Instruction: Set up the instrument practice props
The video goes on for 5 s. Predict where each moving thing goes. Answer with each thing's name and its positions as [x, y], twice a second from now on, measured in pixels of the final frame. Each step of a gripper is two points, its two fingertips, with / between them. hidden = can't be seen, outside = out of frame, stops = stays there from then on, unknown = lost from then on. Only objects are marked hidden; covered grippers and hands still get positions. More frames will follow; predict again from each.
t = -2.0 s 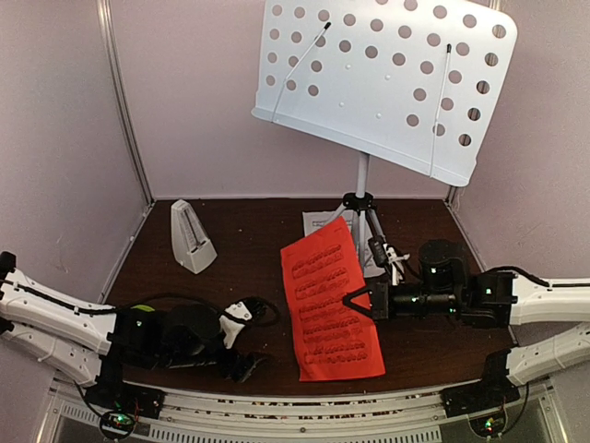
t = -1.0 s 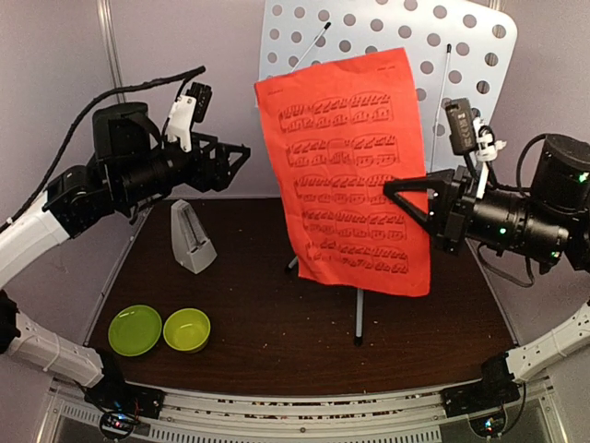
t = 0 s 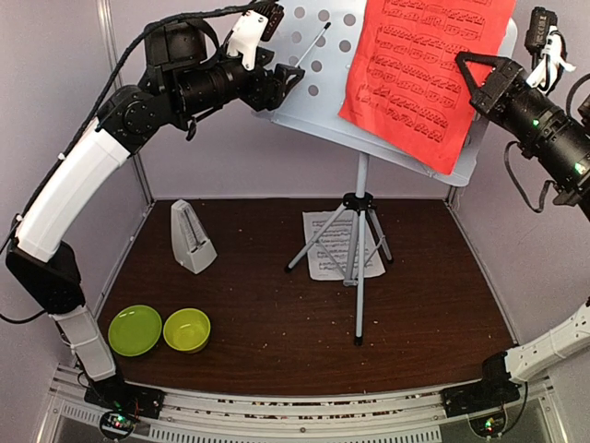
red sheet music: [423, 68] [412, 63] [404, 60] [385, 58] [364, 56] [342, 54] [323, 57] [319, 63] [325, 64] [322, 61] [317, 56]
robot's left gripper: [276, 57]/[304, 75] [287, 56]/[302, 66] [301, 66]/[305, 69] [299, 67]/[300, 68] [301, 66]/[301, 67] [294, 68]/[294, 68] stops
robot's right gripper: [459, 56]/[459, 56] [444, 49]/[444, 49] [441, 46]/[441, 46] [435, 44]/[435, 45] [405, 32]/[406, 32] [377, 32]/[377, 32] [358, 34]/[358, 34] [340, 46]/[351, 48] [368, 41]/[382, 46] [362, 50]/[363, 50] [357, 47]/[357, 47]

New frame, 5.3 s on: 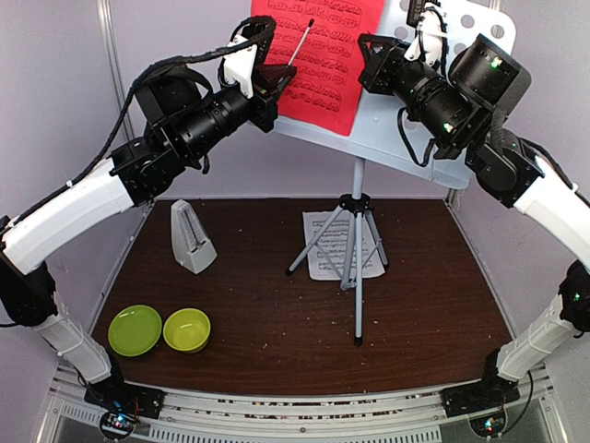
red sheet music: [313, 54] [306, 55] [301, 57] stops
robot's left gripper: [293, 69]/[294, 70] [294, 70]/[295, 70] [288, 65]/[303, 75] [271, 61]/[311, 92] [242, 88]/[281, 119] [239, 132]/[275, 164] [234, 150]/[268, 180] [242, 195]/[272, 209] [246, 212]/[273, 217] [241, 207]/[268, 212] [236, 206]/[263, 212]
robot's right gripper: [362, 38]/[363, 38] [352, 43]/[353, 43] [345, 45]/[355, 46] [335, 43]/[362, 47] [355, 31]/[390, 36] [401, 146]/[413, 127] [386, 266]/[398, 251] [402, 273]/[417, 282] [393, 275]/[404, 287] [383, 274]/[390, 284] [383, 268]/[389, 277]

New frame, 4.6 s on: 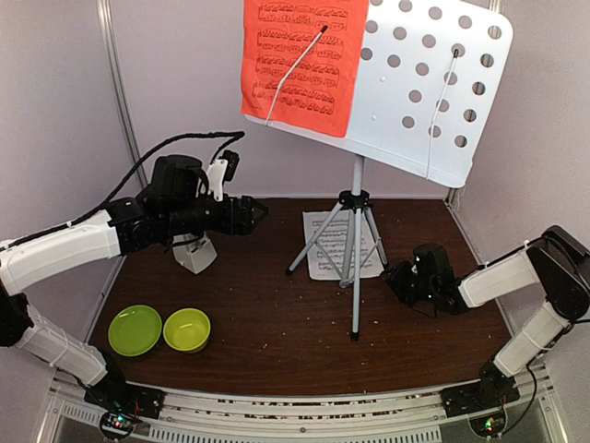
white sheet music: [342, 245] [342, 245] [342, 245] [339, 254] [335, 269] [329, 277] [329, 278] [329, 279] [329, 281] [315, 297] [307, 311]
robot's left gripper: [240, 206]/[267, 211] [235, 206]/[262, 212] [232, 206]/[260, 213] [235, 208]/[261, 216] [247, 262]/[268, 279] [264, 285]/[284, 288] [274, 311]/[290, 307] [287, 313]/[297, 309] [284, 305]/[284, 305] [258, 302]/[258, 302] [238, 319]/[247, 320]
robot's right gripper: [383, 273]/[390, 283] [383, 267]/[388, 276] [382, 268]/[383, 269] [388, 274]/[388, 274] [378, 292]/[378, 293] [359, 306]/[359, 306] [359, 312]/[359, 312] [359, 313]/[359, 313] [360, 308]/[371, 318] [368, 290]/[386, 306] [375, 304]/[394, 319]

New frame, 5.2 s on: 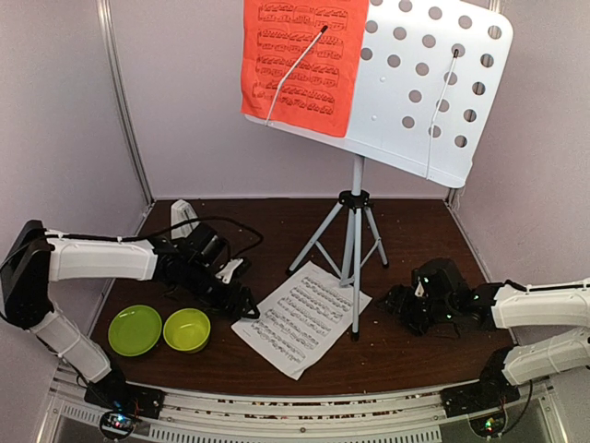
white sheet music: [302, 318] [304, 319] [306, 319] [312, 320] [281, 301] [253, 277] [263, 268] [288, 266] [308, 255] [335, 242] [334, 178]
robot's left gripper: [240, 315]/[258, 316] [248, 299]/[264, 297] [270, 304]/[280, 300] [288, 306]/[293, 304] [265, 292]/[265, 292] [222, 261]/[222, 261] [227, 276]/[227, 276] [247, 273]/[247, 273] [256, 244]/[256, 264] [279, 216]/[280, 230] [291, 206]/[291, 206]
robot's right gripper: [375, 305]/[394, 319] [379, 305]/[397, 320] [384, 314]/[401, 328] [384, 316]/[401, 330] [389, 292]/[403, 308] [396, 275]/[409, 288] [357, 283]/[368, 283] [360, 248]/[362, 246] [384, 236]/[384, 236] [401, 223]/[401, 223] [410, 201]/[410, 201]

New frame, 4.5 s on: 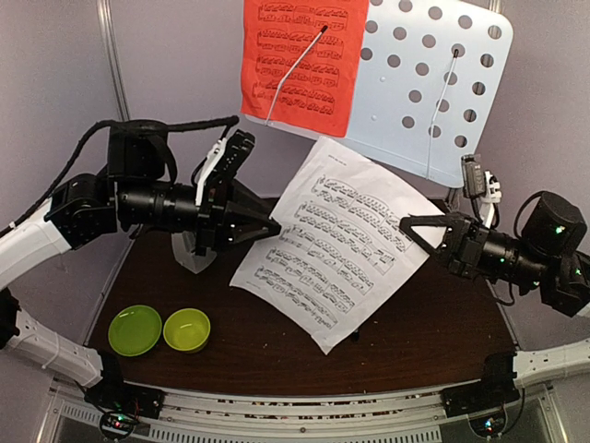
white sheet music: [335, 242] [334, 177] [331, 121] [325, 74] [324, 51] [324, 50] [322, 46] [321, 43] [326, 43] [341, 43] [370, 46]
robot's left gripper: [279, 216]/[280, 230] [291, 206]/[291, 206] [257, 74]/[257, 74] [267, 29]/[267, 29] [278, 28]/[278, 28] [276, 24]/[276, 24] [274, 23]/[274, 23] [274, 18]/[274, 18] [278, 17]/[278, 17] [290, 18]/[290, 18] [321, 19]/[321, 19]
robot's right gripper: [401, 223]/[401, 223] [410, 201]/[410, 201] [466, 99]/[468, 107] [453, 91]/[465, 104] [443, 83]/[456, 96] [438, 86]/[443, 92] [441, 89]/[441, 89] [440, 84]/[449, 94] [420, 98]/[423, 101] [418, 98]/[419, 99] [414, 99]/[415, 99]

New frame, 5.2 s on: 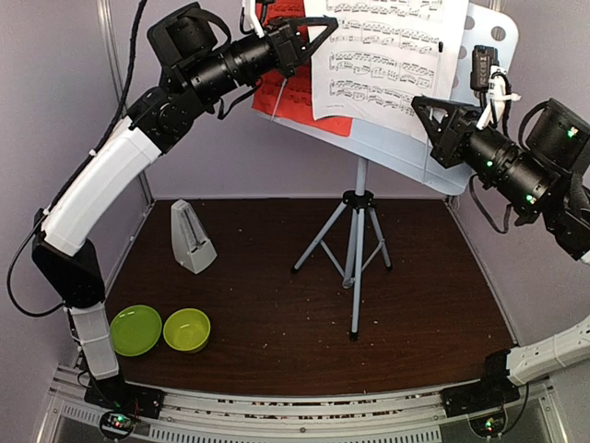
white sheet music: [385, 50] [415, 58] [422, 70] [424, 77] [426, 79] [430, 76] [437, 78] stops
robot's left gripper: [336, 23]/[336, 23] [367, 35]/[367, 35] [373, 46]/[376, 47] [368, 44]/[378, 50] [358, 75]/[365, 80] [361, 75]/[361, 75] [374, 81]/[374, 81] [368, 77]/[374, 82] [355, 79]/[370, 92] [328, 80]/[346, 96] [288, 112]/[307, 125]
robot's right gripper: [415, 100]/[416, 100] [418, 101]/[419, 101] [418, 102]/[419, 102] [419, 103]/[420, 103] [421, 103]/[422, 103] [419, 104]/[420, 103] [418, 104]/[419, 104] [418, 107]/[428, 106] [426, 107]/[444, 108] [434, 138]/[449, 134] [445, 194]/[450, 178]

